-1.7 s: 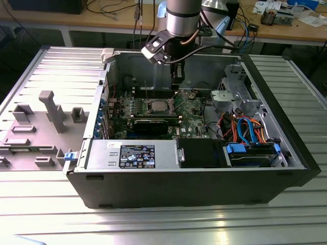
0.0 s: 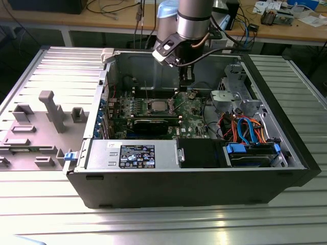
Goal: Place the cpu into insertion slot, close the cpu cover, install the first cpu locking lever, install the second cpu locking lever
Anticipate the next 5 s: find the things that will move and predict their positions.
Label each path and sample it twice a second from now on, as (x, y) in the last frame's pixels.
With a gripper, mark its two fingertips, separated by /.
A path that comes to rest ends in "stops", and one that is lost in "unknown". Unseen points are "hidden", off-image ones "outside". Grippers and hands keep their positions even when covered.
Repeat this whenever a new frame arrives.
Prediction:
gripper: (182, 90)/(182, 90) (187, 91)/(187, 91) (191, 92)/(191, 92) (191, 94)/(191, 94) (190, 95)/(190, 94) (189, 94)/(189, 94) stops

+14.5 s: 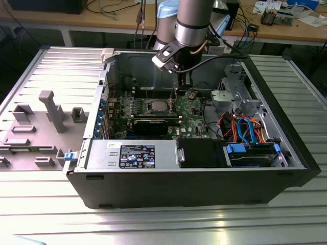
metal CPU socket cover: (172, 99) (172, 99) (171, 99) (170, 99) (165, 100) (160, 104) stops
gripper: (181, 94)/(181, 94) (180, 94)/(180, 94) (179, 94)/(179, 94) (178, 94)/(178, 94) (178, 94)/(178, 94) (177, 94)/(177, 94) (177, 94)/(177, 94) (177, 94)/(177, 94) (175, 95)/(175, 94) (170, 95)/(170, 95) (169, 95)/(169, 95)

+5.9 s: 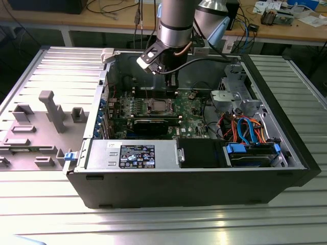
gripper: (169, 95)/(169, 95) (168, 95)/(168, 95) (165, 97)/(165, 97) (164, 99)/(164, 98) (161, 99)/(161, 99) (159, 100)/(159, 100) (159, 100)/(159, 100) (159, 100)/(159, 100) (158, 100)/(158, 100) (155, 102)/(155, 102) (154, 104)/(154, 104)

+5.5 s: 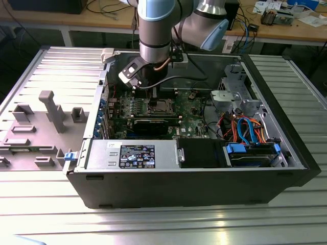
gripper: (153, 105)/(153, 104) (153, 104)/(153, 104) (158, 104)/(158, 104) (159, 104)/(159, 104) (159, 103)/(159, 103) (159, 103)/(159, 103) (159, 103)/(159, 103) (159, 103)/(159, 103) (159, 102)/(159, 102) (159, 101)/(159, 101) (159, 99)/(159, 99)

